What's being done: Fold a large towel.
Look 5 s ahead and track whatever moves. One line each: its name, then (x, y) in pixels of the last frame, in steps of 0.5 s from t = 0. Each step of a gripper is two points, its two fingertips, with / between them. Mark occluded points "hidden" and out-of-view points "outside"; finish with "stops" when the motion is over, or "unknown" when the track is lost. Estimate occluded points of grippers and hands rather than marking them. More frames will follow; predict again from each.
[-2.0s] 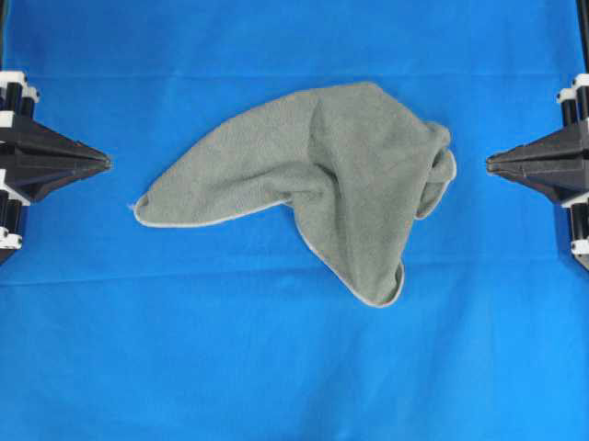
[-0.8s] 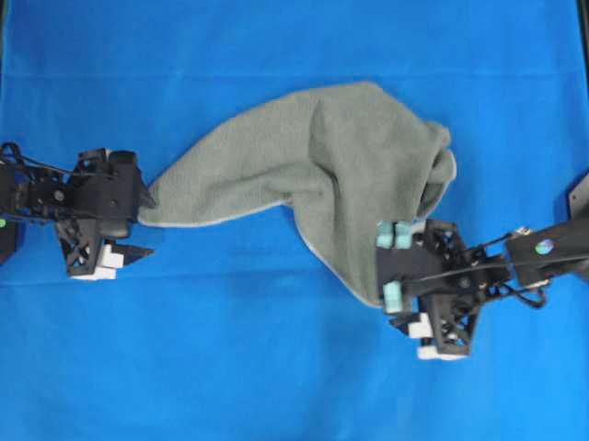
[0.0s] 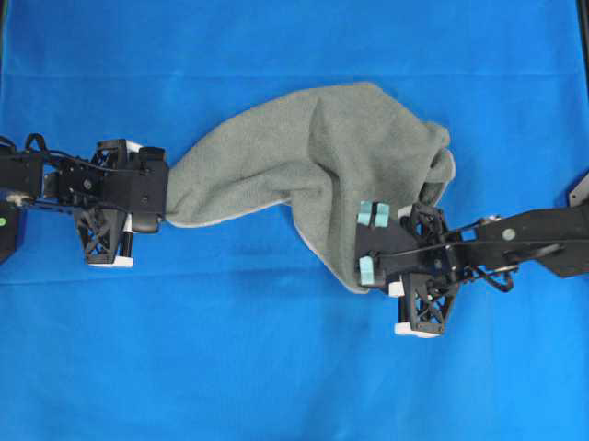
large grey towel: (323, 174) (311, 185) (310, 143) (294, 56) (301, 129) (315, 222) (323, 209) (332, 196) (338, 187) (336, 195) (336, 197)
robot's left gripper: (168, 216)/(168, 223) (169, 185)/(169, 194) (143, 51)/(145, 62) outside (11, 89)/(6, 102) outside (88, 12)/(92, 19) (150, 9)/(154, 17) (177, 184)/(179, 191) (188, 258)/(189, 266) (191, 255)/(197, 296)
robot's right gripper: (376, 296)/(377, 278) (386, 278)/(384, 257) (455, 50)/(463, 26) outside outside outside outside outside (497, 146)/(507, 130) (492, 235)/(498, 221) (488, 260)/(503, 219)

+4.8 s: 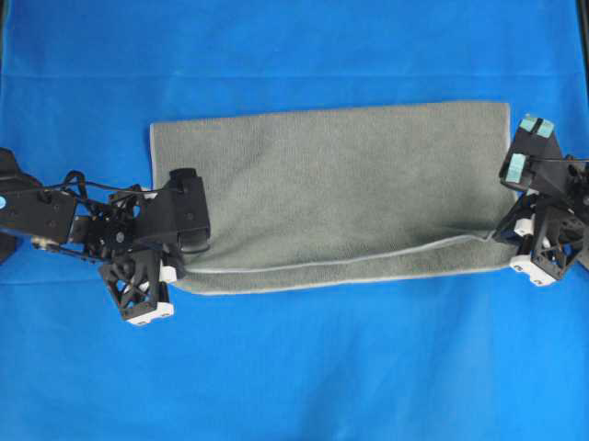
large grey towel: (336, 197) (335, 197) (335, 197) (335, 197) (336, 196) (335, 196) (343, 189) (352, 182) (361, 175) (447, 197) (407, 210)
robot's left gripper: (188, 265)/(190, 280) (190, 247)/(194, 299) (201, 109)/(213, 157) (181, 94)/(198, 134) (188, 139)/(190, 146) (175, 146)/(177, 154) (169, 163)/(170, 172) (233, 313)/(231, 324) (394, 375)/(393, 388) (519, 419)/(520, 432) (335, 386)/(337, 394)
robot's right gripper: (493, 244)/(499, 229) (493, 256)/(506, 207) (484, 119)/(522, 81) (467, 118)/(498, 81) (466, 112)/(476, 98) (470, 114)/(480, 98) (475, 94)/(483, 75) outside outside outside outside

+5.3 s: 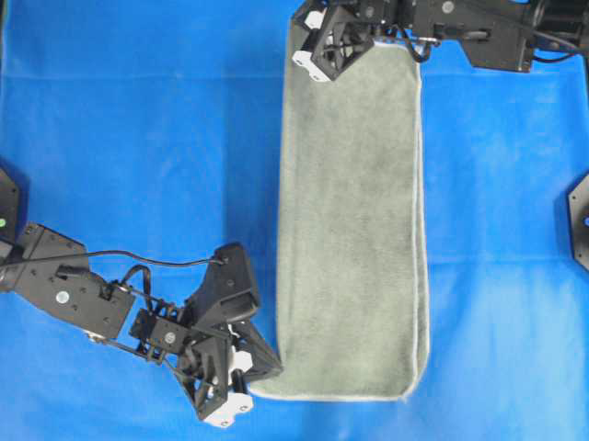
large grey towel: (352, 220) (340, 219) (329, 218) (329, 218) (329, 218) (329, 217) (329, 205) (330, 175) (329, 179) (329, 214) (329, 248)
robot's left gripper: (275, 381)/(276, 388) (261, 385)/(261, 437) (244, 333)/(237, 394) (234, 95)/(244, 151) (247, 36)/(271, 76) (264, 35)/(289, 67) (276, 48)/(280, 54) outside (264, 30)/(267, 38) (255, 210)/(254, 220) (254, 309)/(252, 318)
robot's right gripper: (295, 12)/outside (288, 19)/outside (332, 53)/outside (418, 69)/(445, 14) (403, 57)/(434, 15) (394, 63)/(423, 26) (399, 55)/(409, 43) (402, 0)/outside (419, 19)/(431, 2) (434, 184)/(438, 164) (410, 272)/(412, 253)

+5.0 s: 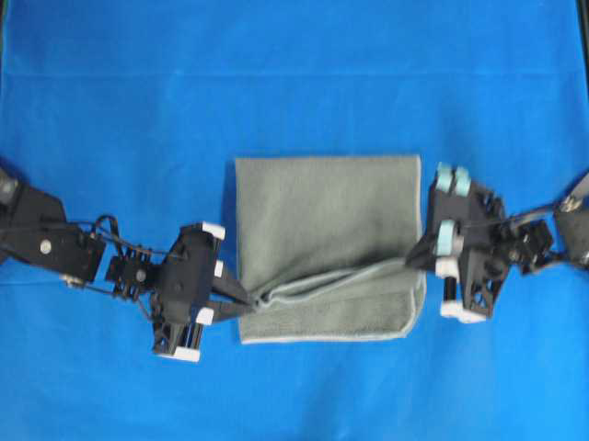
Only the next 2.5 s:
robot's left gripper: (254, 308)/(252, 317) (255, 309)/(251, 330) (250, 334)/(234, 384) (214, 327)/(186, 387) (116, 212)/(95, 277) (89, 163)/(82, 218)
robot's right gripper: (411, 272)/(412, 252) (393, 293)/(395, 273) (407, 366)/(402, 309) (441, 346)/(428, 277) (521, 245)/(516, 173) (511, 185)/(526, 133)

